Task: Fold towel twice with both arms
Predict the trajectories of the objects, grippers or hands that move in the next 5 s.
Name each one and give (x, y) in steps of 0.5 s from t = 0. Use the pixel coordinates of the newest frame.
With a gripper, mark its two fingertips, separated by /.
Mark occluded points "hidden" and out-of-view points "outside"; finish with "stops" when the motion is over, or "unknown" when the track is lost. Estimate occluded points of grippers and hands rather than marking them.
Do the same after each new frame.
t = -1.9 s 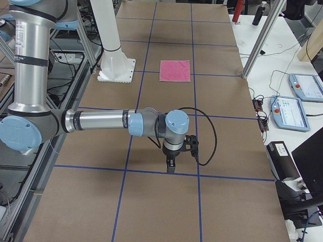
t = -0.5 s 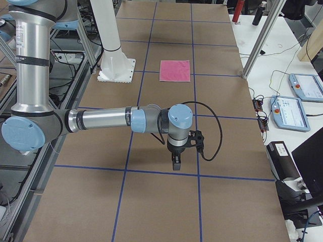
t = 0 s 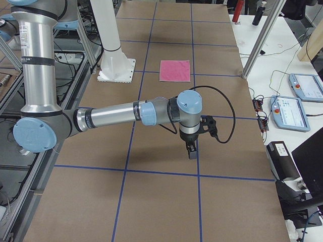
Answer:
robot's left gripper: outside outside outside (194, 1)/(191, 5) (192, 12)/(191, 15) (185, 24)/(185, 26) (174, 42)/(174, 44) (165, 53)/(166, 55) (163, 58)/(164, 60) stops
robot's right gripper: (187, 140)/(191, 157) (190, 138)/(197, 154) (192, 132)/(200, 146) (195, 121)/(200, 136) (195, 100)/(195, 113) (184, 80)/(183, 92) (171, 73)/(169, 84) (167, 69)/(165, 79) stops

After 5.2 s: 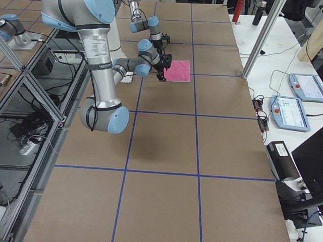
robot's right gripper: (167, 69)/(165, 80) (167, 69)/(165, 80) (167, 69)/(165, 80) (167, 69)/(165, 80) (167, 69)/(165, 80) (167, 69)/(165, 80) (168, 70)/(166, 81) (168, 74)/(166, 84) (163, 73)/(161, 82) (161, 76)/(160, 84) (161, 77)/(160, 82)

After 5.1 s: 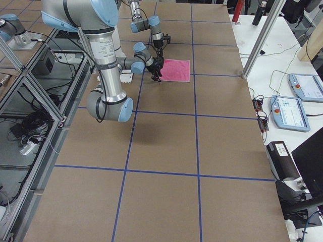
robot's left gripper: (163, 62)/(163, 62) (163, 62)/(163, 62) (163, 62)/(163, 62) (163, 62)/(163, 62) (163, 62)/(163, 62) (163, 62)/(163, 62) (162, 58)/(162, 58) (161, 56)/(161, 56) (166, 56)/(166, 56) (172, 56)/(172, 56) (175, 56)/(175, 56)
robot's right gripper: (161, 77)/(160, 82) (161, 76)/(160, 81) (161, 77)/(161, 81) (161, 77)/(161, 80) (161, 77)/(161, 79) (162, 77)/(161, 78) (161, 74)/(161, 74) (161, 72)/(161, 72) (167, 73)/(167, 73) (171, 72)/(171, 72) (174, 73)/(174, 73)

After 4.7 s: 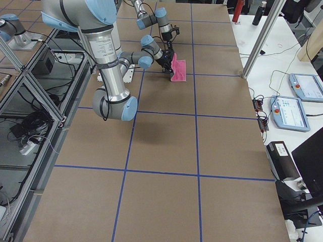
robot's left gripper: (173, 56)/(173, 56) (176, 57)/(176, 57) (178, 57)/(178, 57) (179, 57)/(179, 58) (184, 52)/(185, 56) (181, 53)/(182, 57) (177, 59)/(177, 60) (176, 60)/(176, 60) (174, 62)/(174, 62) (176, 63)/(176, 63) (184, 61)/(184, 61)
robot's right gripper: (172, 72)/(172, 72) (176, 73)/(176, 73) (178, 74)/(178, 74) (181, 72)/(180, 76) (186, 66)/(183, 75) stops

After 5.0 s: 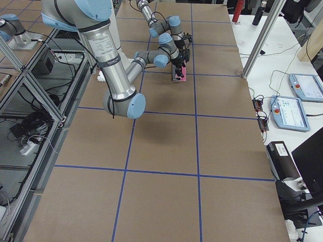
robot's left gripper: (183, 61)/(183, 61) (194, 60)/(194, 60) (193, 58)/(193, 58) (182, 51)/(183, 53) (174, 53)/(177, 56) (172, 56)/(177, 56) (171, 59)/(175, 60) (171, 60)/(175, 61) stops
robot's right gripper: (184, 68)/(183, 77) (184, 68)/(183, 77) (185, 68)/(183, 78) (187, 73)/(188, 83) (193, 83)/(195, 93) (194, 89)/(197, 100) stops

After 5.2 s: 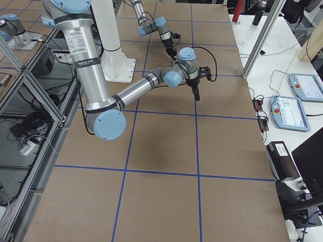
robot's left gripper: (174, 60)/(176, 61) (174, 60)/(176, 60) (175, 60)/(175, 60) (176, 61)/(176, 61) (178, 61)/(178, 61) (182, 64)/(182, 64) (182, 70)/(182, 70) (182, 72)/(182, 72) (182, 73)/(182, 74) (183, 75)/(183, 76) (181, 71)/(182, 74)
robot's right gripper: (195, 90)/(198, 100) (195, 90)/(198, 100) (196, 90)/(199, 101) (199, 99)/(203, 110) (193, 124)/(200, 137) (187, 134)/(193, 148) stops

